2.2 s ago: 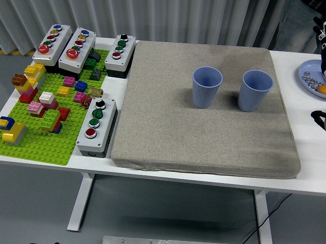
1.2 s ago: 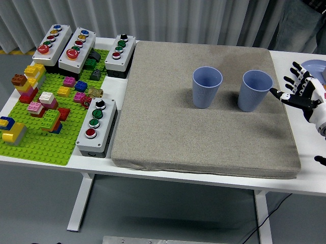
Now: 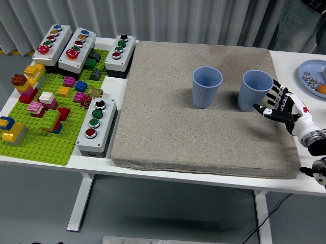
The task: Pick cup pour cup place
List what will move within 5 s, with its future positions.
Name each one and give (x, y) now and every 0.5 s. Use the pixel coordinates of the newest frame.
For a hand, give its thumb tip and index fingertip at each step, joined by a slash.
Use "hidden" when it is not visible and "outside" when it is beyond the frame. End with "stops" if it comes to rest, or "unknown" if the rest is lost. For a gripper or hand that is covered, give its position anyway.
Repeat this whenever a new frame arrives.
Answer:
right robot hand: (254, 106)/(273, 80) (254, 103)/(273, 78) (252, 102)/(271, 77) (250, 101)/(269, 77) (248, 100)/(267, 77) (247, 98)/(266, 75) (244, 97)/(263, 76) (244, 96)/(262, 73) (243, 95)/(261, 73) (243, 96)/(261, 76) (242, 97)/(260, 79)

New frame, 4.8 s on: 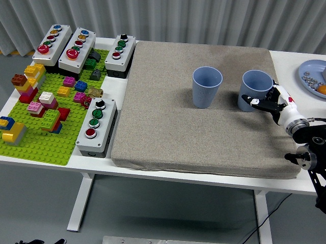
blue plastic cup: (255, 90) (255, 90) (255, 90) (255, 90) (255, 90) (252, 91) (252, 89) (251, 78) (244, 69) (238, 64) (234, 63)
right robot hand: (242, 96)/(260, 78) (242, 98)/(259, 81) (242, 98)/(259, 82) (241, 98)/(257, 82) (240, 96)/(256, 82) (238, 97)/(253, 83) (237, 96)/(253, 80) (238, 88)/(251, 67) (232, 82)/(244, 57) (227, 80)/(238, 53) (225, 79)/(234, 50)

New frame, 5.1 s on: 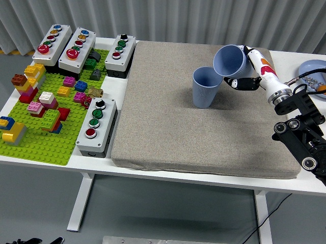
blue plastic cup: (234, 63) (234, 62) (231, 61) (231, 61) (230, 60) (229, 60) (231, 59) (230, 58) stops
right robot hand: (225, 79)/(233, 50) (225, 78)/(232, 48) (225, 78)/(227, 47) (224, 77)/(225, 46) (224, 76)/(224, 45) (223, 76)/(222, 45) (226, 75)/(222, 45) (225, 74)/(221, 44) stops

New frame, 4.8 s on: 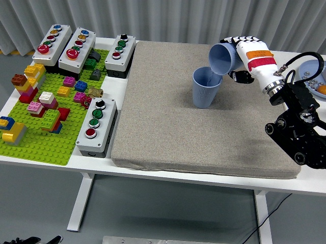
blue plastic cup: (230, 57) (229, 57) (229, 57) (229, 57) (230, 58) (234, 53) (243, 57) (252, 67) (251, 75) (251, 85) (251, 90)
right robot hand: (227, 73)/(220, 42) (227, 72)/(219, 42) (229, 72)/(219, 42) (230, 72)/(218, 43) (232, 72)/(219, 44) (231, 68)/(225, 39) (233, 69)/(240, 44) (237, 71)/(255, 57) (236, 81)/(254, 68) (236, 92)/(252, 78) (236, 97)/(252, 83)

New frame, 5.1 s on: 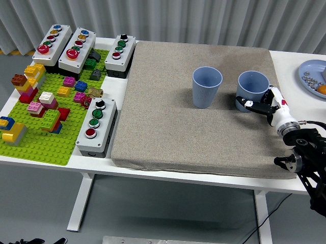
right robot hand: (236, 98)/(252, 83) (234, 101)/(249, 85) (236, 104)/(251, 87) (241, 106)/(258, 86) (256, 108)/(271, 82) (275, 86)/(297, 61) (299, 47)/(322, 33) (310, 26)/(325, 22) outside outside outside

